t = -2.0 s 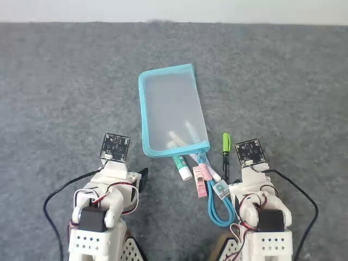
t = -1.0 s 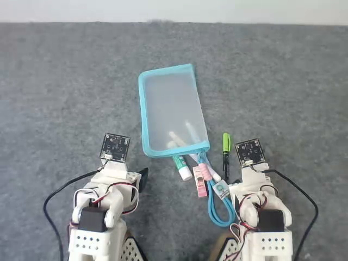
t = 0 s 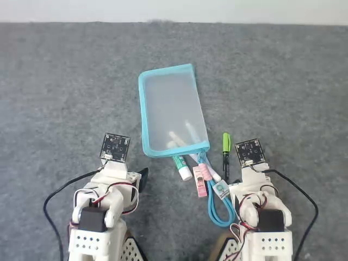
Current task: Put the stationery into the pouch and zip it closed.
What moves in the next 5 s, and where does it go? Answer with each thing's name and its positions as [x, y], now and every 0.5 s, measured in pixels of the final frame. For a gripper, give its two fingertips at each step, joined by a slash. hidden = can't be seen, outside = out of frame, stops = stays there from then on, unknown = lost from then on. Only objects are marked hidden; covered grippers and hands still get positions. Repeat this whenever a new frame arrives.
right gripper: [238, 180]/[253, 175] [238, 180]/[253, 175] [238, 180]/[253, 175] [237, 173]/[256, 165] [235, 162]/[262, 150] [227, 156]/[251, 145] [202, 161]/[221, 151] [197, 168]/[214, 157] [199, 169]/[214, 160] [202, 166]/[212, 159] [204, 163]/[211, 159]

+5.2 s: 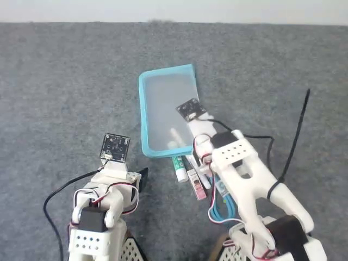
mesh pouch with blue trim: [172, 111] [173, 103] [174, 101] [174, 106] [172, 108] [172, 109] [167, 96] [159, 98] [154, 103] [156, 105] [160, 107]
left gripper: [119, 165]/[147, 168] [119, 165]/[147, 168] [117, 158]/[146, 161] [111, 132]/[139, 136] [110, 110]/[141, 112] [125, 110]/[159, 113] [136, 119]/[167, 123] [117, 115]/[149, 114] [107, 115]/[140, 113] [131, 125]/[165, 133] [142, 120]/[173, 130]
right gripper: [206, 162]/[210, 159] [212, 144]/[217, 142] [218, 139]/[222, 137] [217, 148]/[222, 146] [213, 152]/[217, 149] [210, 151]/[215, 148] [197, 138]/[201, 136] [184, 150]/[188, 147] [178, 160]/[182, 157] [181, 159]/[185, 156] [196, 153]/[200, 151]

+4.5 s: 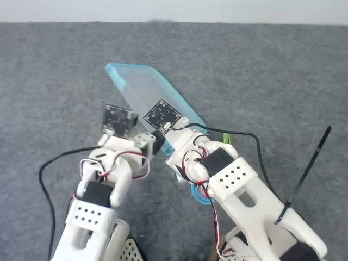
mesh pouch with blue trim: [156, 105] [160, 107] [164, 106] [163, 106] [165, 111] [162, 105] [159, 97] stops
left gripper: [131, 125]/[165, 133] [142, 120]/[173, 130] [134, 121]/[163, 129] [146, 125]/[177, 141] [150, 127]/[183, 145] [147, 129]/[177, 141] [136, 128]/[164, 134] [102, 115]/[134, 115] [86, 113]/[118, 109] [74, 114]/[106, 106] [71, 113]/[102, 105]
right gripper: [181, 159]/[185, 156] [196, 153]/[200, 151] [205, 153]/[209, 150] [200, 152]/[204, 149] [195, 157]/[199, 154] [192, 159]/[196, 156] [190, 160]/[195, 156] [189, 159]/[200, 150] [182, 160]/[195, 149] [173, 162]/[187, 150] [173, 161]/[183, 153]

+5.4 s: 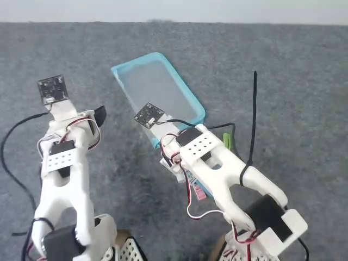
mesh pouch with blue trim: [158, 99] [161, 98] [166, 97] [168, 101] [163, 102] [155, 95] [160, 91] [162, 97] [163, 101] stops
left gripper: [72, 113]/[104, 105] [74, 112]/[105, 105] [86, 114]/[117, 110] [130, 124]/[161, 133] [143, 124]/[174, 142] [137, 125]/[161, 134] [135, 124]/[160, 132] [135, 126]/[163, 136] [137, 127]/[167, 140] [140, 128]/[170, 142] [140, 127]/[171, 140]
right gripper: [178, 160]/[182, 157] [184, 155]/[187, 152] [192, 146]/[196, 144] [193, 146]/[197, 143] [186, 148]/[190, 145] [188, 151]/[191, 148] [190, 152]/[194, 149] [191, 141]/[194, 138] [190, 133]/[194, 130] [187, 135]/[191, 132] [185, 136]/[189, 133]

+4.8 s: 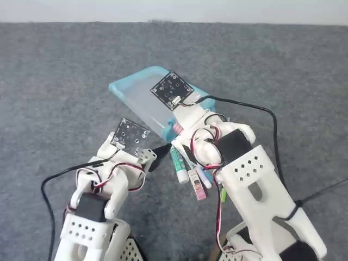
mesh pouch with blue trim: [162, 102] [161, 99] [159, 93] [168, 94] [179, 101] [193, 108] [200, 116] [214, 133] [192, 116] [161, 104] [158, 103]
left gripper: [141, 129]/[172, 144] [138, 125]/[167, 136] [133, 124]/[159, 132] [126, 123]/[151, 129] [131, 125]/[154, 132] [135, 122]/[158, 129] [134, 120]/[159, 125] [152, 123]/[169, 130] [145, 119]/[149, 120] [115, 113]/[121, 113] [114, 114]/[120, 114]
right gripper: [185, 136]/[189, 133] [188, 139]/[192, 137] [195, 148]/[199, 145] [201, 152]/[204, 149] [196, 157]/[199, 154] [189, 164]/[192, 160] [183, 171]/[185, 167] [182, 178]/[184, 175] [185, 171]/[187, 168] [199, 159]/[203, 156] [200, 157]/[203, 154]

